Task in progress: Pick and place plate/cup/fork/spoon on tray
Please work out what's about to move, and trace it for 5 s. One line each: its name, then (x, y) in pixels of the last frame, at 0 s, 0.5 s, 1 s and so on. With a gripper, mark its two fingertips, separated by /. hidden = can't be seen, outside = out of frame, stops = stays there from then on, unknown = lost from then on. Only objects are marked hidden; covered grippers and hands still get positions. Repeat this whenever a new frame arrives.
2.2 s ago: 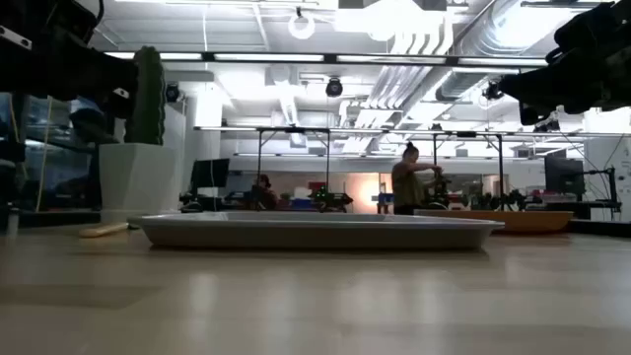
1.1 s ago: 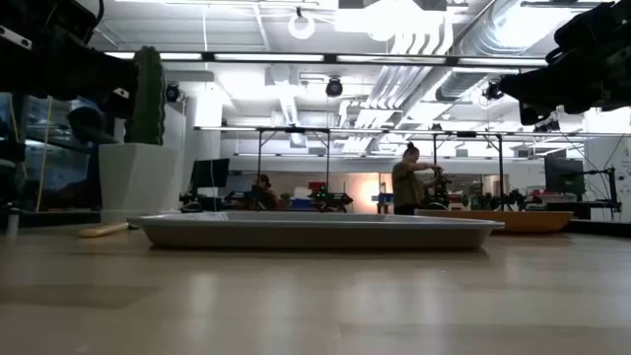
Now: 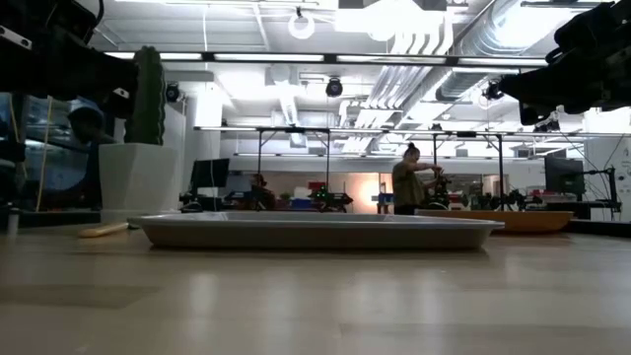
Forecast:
grey tray: (315, 231) (315, 231) (315, 231) (315, 231) (315, 231) (315, 231) (315, 231) (315, 231) (315, 231) (311, 233) (281, 248)
robot's left gripper: (134, 45)/(133, 45) (134, 45)/(133, 45) (134, 45)/(133, 45) (134, 45)/(134, 44) outside outside (299, 9)/outside (378, 37)/(390, 6) (416, 138)/(417, 138) (416, 201)/(416, 201) (301, 238)/(301, 238)

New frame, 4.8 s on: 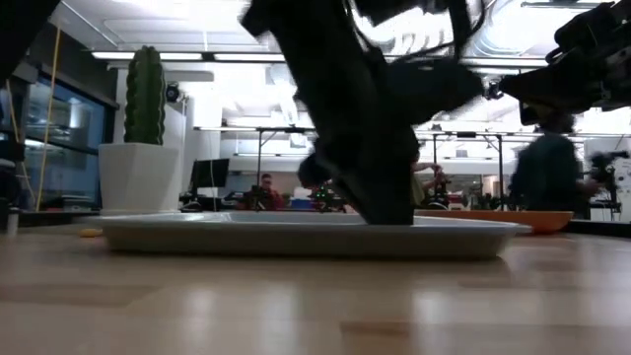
grey tray: (305, 236) (246, 266) (246, 266) (246, 266) (246, 266) (262, 262) (302, 252) (332, 245) (355, 240) (363, 239) (363, 239)
orange plate: (494, 221) (494, 221) (494, 221) (494, 221) (494, 221) (494, 221) (494, 221) (494, 217) (495, 210) stops
robot's left gripper: (403, 224)/(403, 224) (306, 59)/(306, 59) outside outside (233, 28)/(233, 28) (123, 199)/(123, 199) (173, 224)/(173, 224) (227, 218)/(227, 218) (266, 190)/(266, 190) (266, 41)/(266, 41) (253, 58)/(253, 58)
robot's right gripper: (500, 87)/(500, 87) (499, 88)/(499, 89) outside (422, 35)/(422, 35) (430, 191)/(430, 191) (431, 219)/(431, 219) (516, 241)/(516, 241) (579, 251)/(579, 251) (505, 181)/(505, 181) (518, 130)/(518, 130) (554, 212)/(554, 212)

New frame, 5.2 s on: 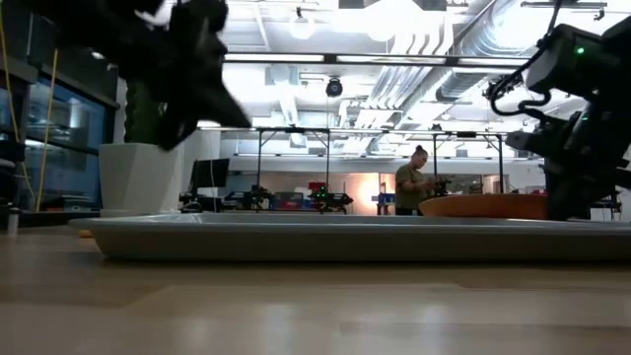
grey tray: (363, 239) (355, 239) (315, 239) (330, 242) stops
orange plate: (495, 208) (495, 210) (493, 221) (493, 221) (493, 221) (493, 221) (494, 219) (494, 216) (453, 168) (379, 106) (310, 124)
robot's left gripper: (252, 108)/(252, 108) (200, 206)/(200, 206) (178, 205)/(178, 205) (244, 58)/(244, 58) outside outside outside outside outside outside outside
robot's right gripper: (546, 222)/(546, 222) (532, 235)/(532, 235) (542, 220)/(542, 220) (536, 138)/(536, 138) (492, 150)/(501, 154) (491, 200)/(490, 200) (492, 221)/(489, 219) (491, 225)/(490, 225) (487, 173)/(487, 173) (401, 71)/(401, 71) (423, 130)/(423, 130)

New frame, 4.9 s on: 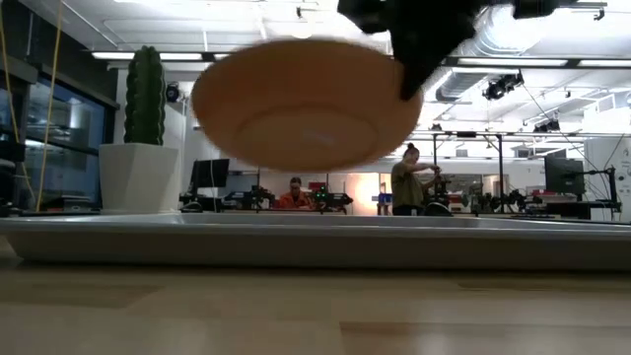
orange plate: (307, 106) (323, 198) (319, 195) (318, 218) stops
robot's right gripper: (406, 100)/(406, 100) (435, 199)/(435, 199) (433, 202)/(426, 201) (452, 181)/(414, 176) (489, 68)/(460, 88) (448, 4)/(450, 36) outside outside outside outside outside

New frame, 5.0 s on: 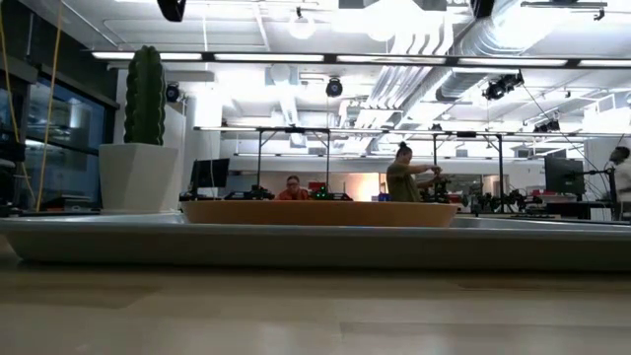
robot's right gripper: outside outside outside outside outside outside outside (442, 74)/(442, 74) (459, 162)/(459, 162) (459, 181)/(459, 181) (459, 181)/(459, 181)

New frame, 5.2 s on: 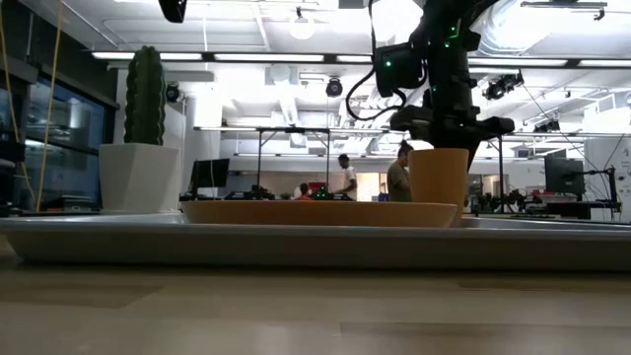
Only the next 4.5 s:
robot's left gripper: outside outside outside outside outside outside (182, 59)/(195, 47) (97, 160)/(121, 152) outside outside
robot's right gripper: (459, 181)/(459, 181) (457, 181)/(461, 181) (453, 181)/(465, 182) (451, 170)/(465, 171) (425, 65)/(435, 75) outside outside outside outside outside

